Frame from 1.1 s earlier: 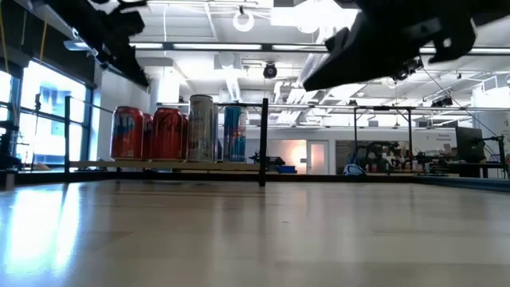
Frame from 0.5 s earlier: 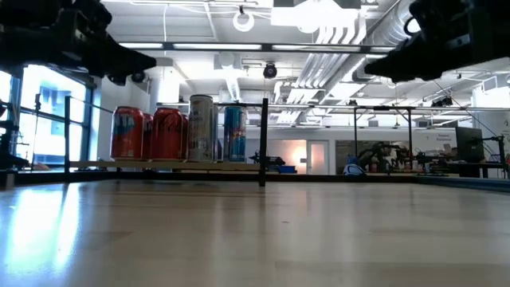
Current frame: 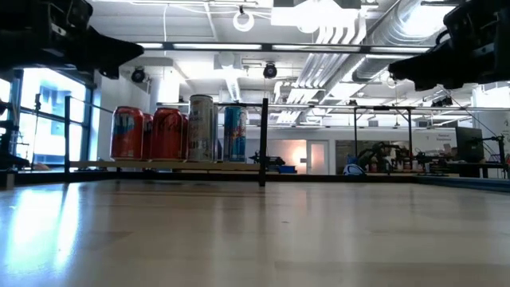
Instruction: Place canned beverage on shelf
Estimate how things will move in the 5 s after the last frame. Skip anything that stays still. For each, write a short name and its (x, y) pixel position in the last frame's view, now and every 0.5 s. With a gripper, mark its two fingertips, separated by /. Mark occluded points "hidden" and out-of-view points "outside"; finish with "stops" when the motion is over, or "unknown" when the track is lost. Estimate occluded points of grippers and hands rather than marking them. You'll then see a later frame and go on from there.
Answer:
robot's left gripper: (144, 50)/(144, 50) (139, 55)/(139, 55) (134, 64)/(134, 64) (135, 64)/(135, 64) (137, 70)/(137, 70) (137, 73)/(137, 73) stops
robot's right gripper: (388, 66)/(388, 66) (388, 77)/(388, 77) (391, 67)/(391, 67) (392, 76)/(392, 76) (391, 78)/(391, 78) (388, 82)/(388, 82) stops

